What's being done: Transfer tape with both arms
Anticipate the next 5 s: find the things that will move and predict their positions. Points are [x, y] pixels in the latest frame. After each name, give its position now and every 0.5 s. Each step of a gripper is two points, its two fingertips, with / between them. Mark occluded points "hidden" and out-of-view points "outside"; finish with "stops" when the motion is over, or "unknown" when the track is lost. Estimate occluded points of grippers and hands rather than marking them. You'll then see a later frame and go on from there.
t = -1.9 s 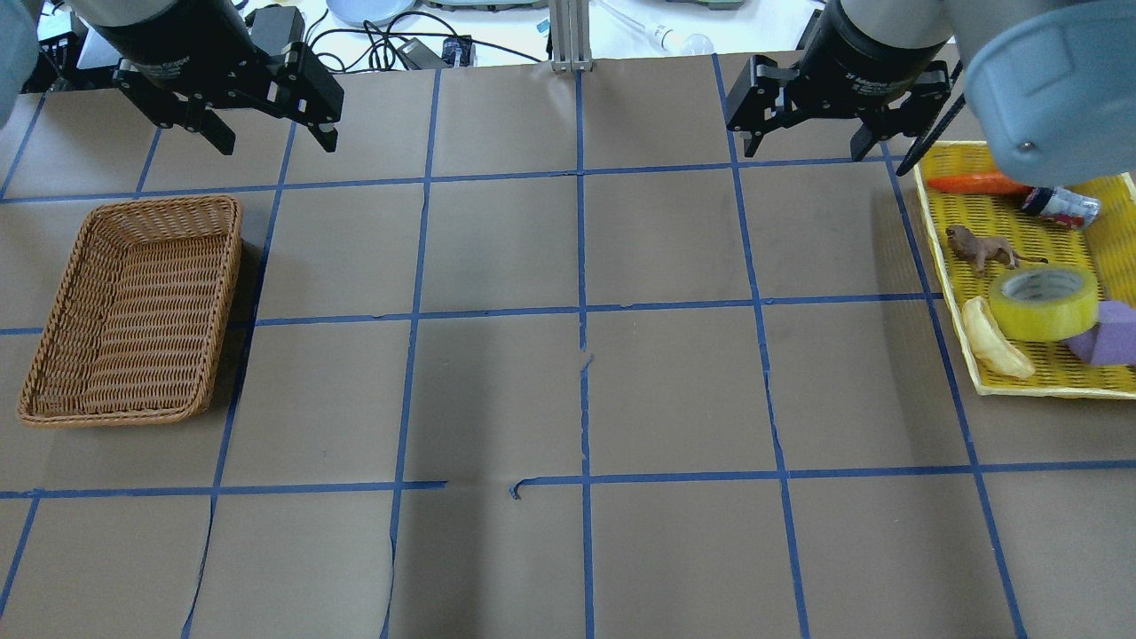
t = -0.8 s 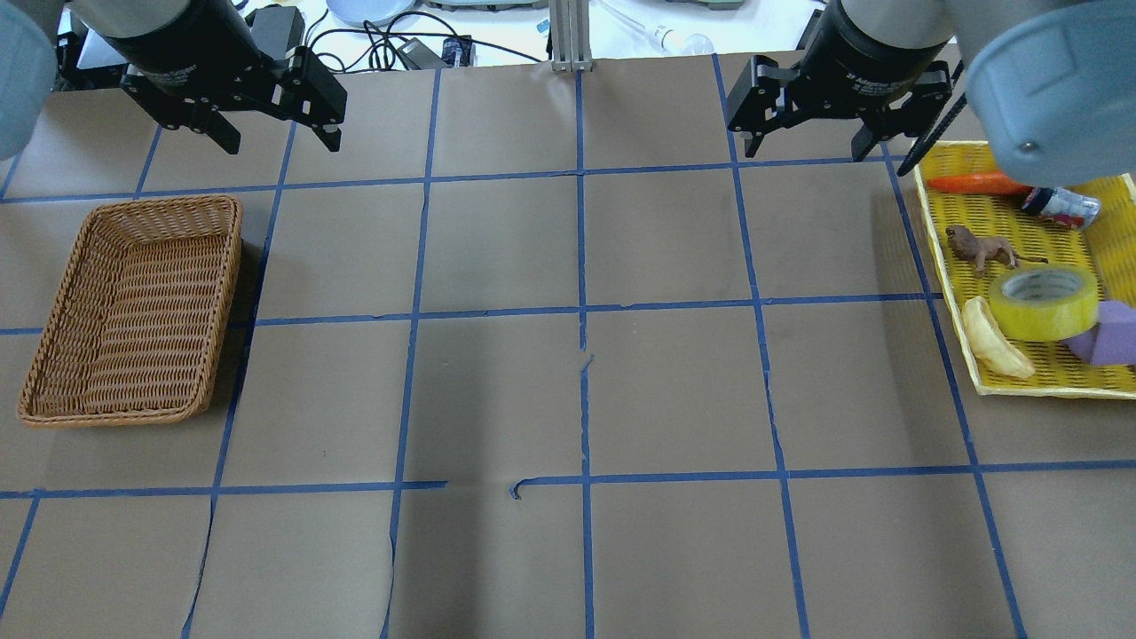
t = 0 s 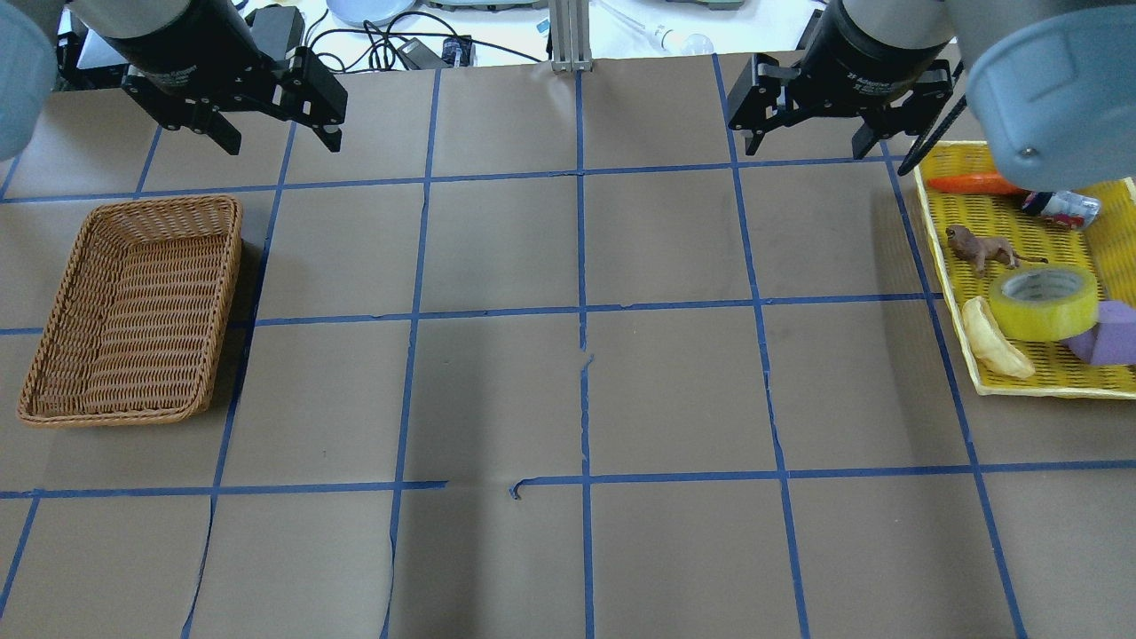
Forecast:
yellow tape roll: [1044, 302] [1044, 302] [1044, 302] [1044, 302] [1044, 302] [1044, 302] [1044, 302] [1044, 304] [1045, 309] [1044, 312] [1056, 256]
purple block: [1106, 334] [1106, 334] [1106, 334] [1106, 334] [1106, 334] [1106, 334] [1106, 334] [1106, 335] [1108, 339] [1108, 341] [1102, 357]
robot's right gripper: [753, 145]/[851, 149] [759, 148]/[858, 152] [758, 152]/[857, 155] [760, 157]/[858, 160] [778, 163]/[877, 165] [912, 153]/[1004, 162] [1041, 249]/[1107, 233] [1007, 320]/[1058, 298] [1013, 335]/[1041, 295] [1021, 340]/[1033, 322] [1029, 281]/[1037, 271]

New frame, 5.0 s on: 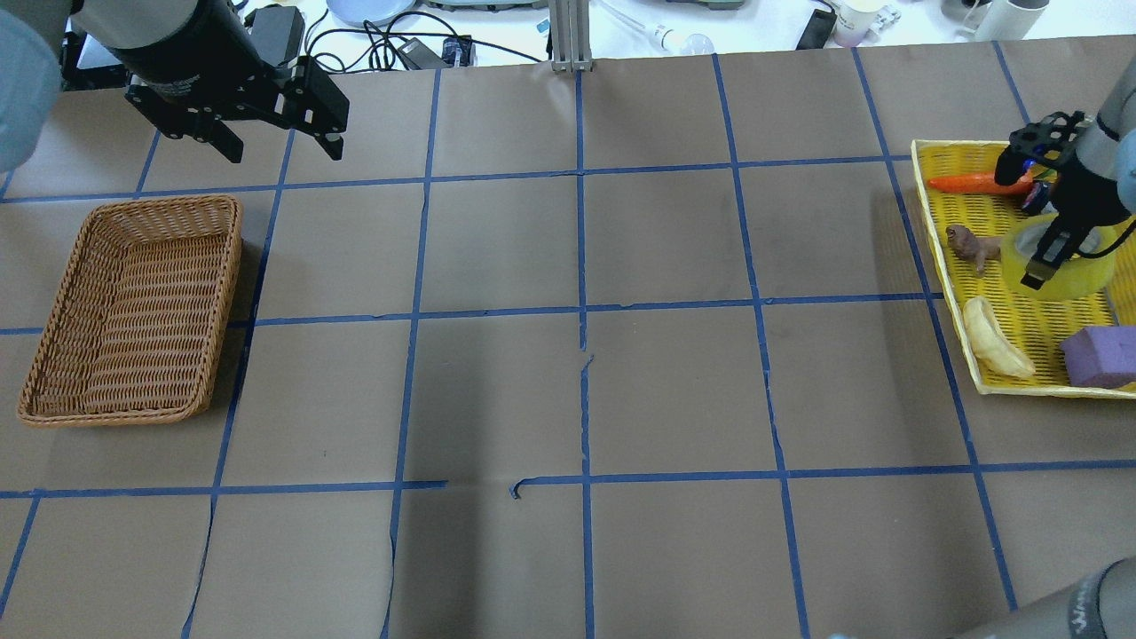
yellow tape roll: [1058, 257] [940, 171] [756, 149] [630, 172] [591, 201] [583, 226] stops
robot's left gripper: [244, 155]/[336, 151] [243, 155]/[335, 151] [243, 155]/[335, 151] [242, 155]/[334, 150] [242, 154]/[333, 150] [242, 155]/[333, 150] [250, 161]/[339, 157] [282, 168]/[364, 160] [345, 172]/[418, 159] [444, 190]/[508, 171] [525, 224]/[582, 204]
robot's right gripper: [1029, 283]/[1037, 272] [915, 187]/[924, 178] [717, 155]/[729, 149] [592, 180]/[605, 174] [554, 211]/[566, 203] [554, 232]/[565, 224] [546, 231]/[587, 204] [558, 195]/[609, 163] [616, 147]/[672, 119] [668, 128]/[726, 105] [684, 133]/[743, 112]

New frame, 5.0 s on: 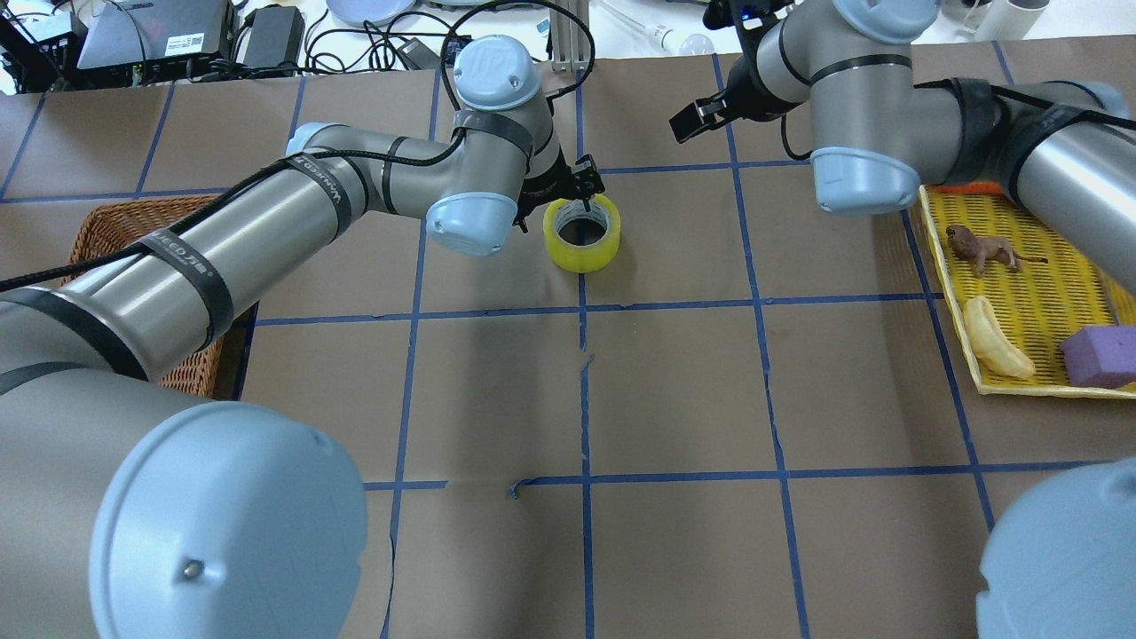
yellow tape roll: [582, 231] [574, 228] [565, 225] [507, 210] [372, 196] [196, 234] [118, 283] [110, 301] [139, 292] [156, 299] [158, 300]
robot's left gripper: [525, 223]/[582, 203] [541, 234]/[584, 223] [537, 231]/[550, 228] [477, 215]/[491, 212] [330, 198]/[345, 196] [154, 233]/[168, 233] [83, 276]/[95, 278] [81, 297]/[93, 298] [109, 288]/[121, 289] [107, 266]/[142, 270] [97, 198]/[156, 209]
robot's right gripper: [683, 133]/[742, 111] [762, 144]/[831, 129] [820, 176]/[909, 162] [784, 180]/[880, 173] stops

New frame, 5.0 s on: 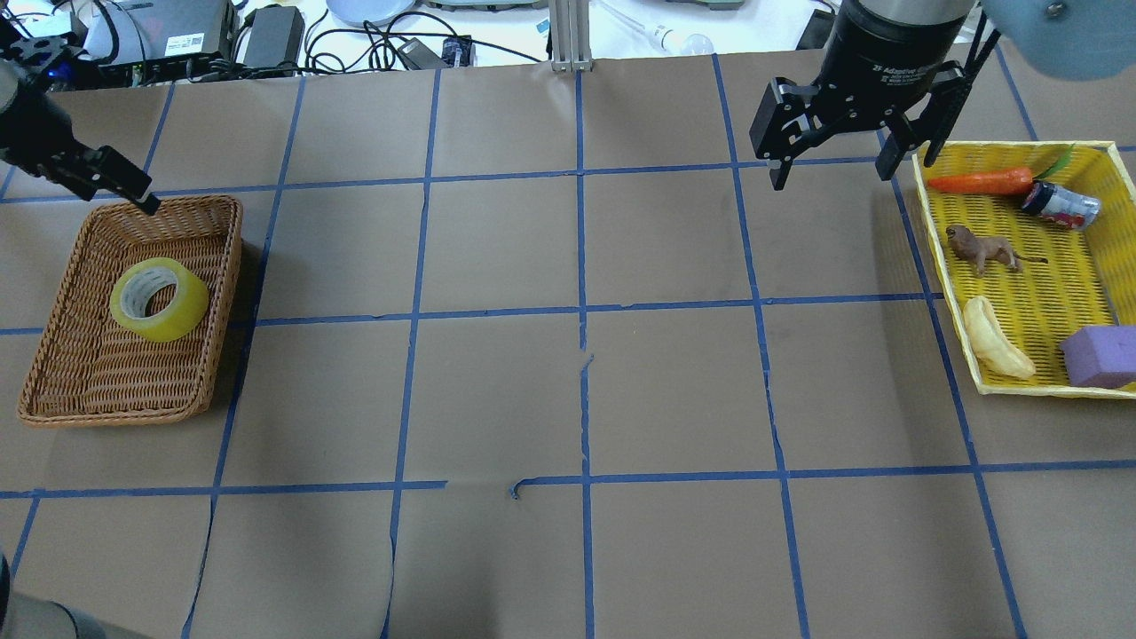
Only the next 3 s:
robot's left gripper: [95, 199]/[155, 211] [213, 166]/[288, 173] [197, 176]/[291, 179] [216, 186]/[311, 189] [228, 175]/[321, 176] stops

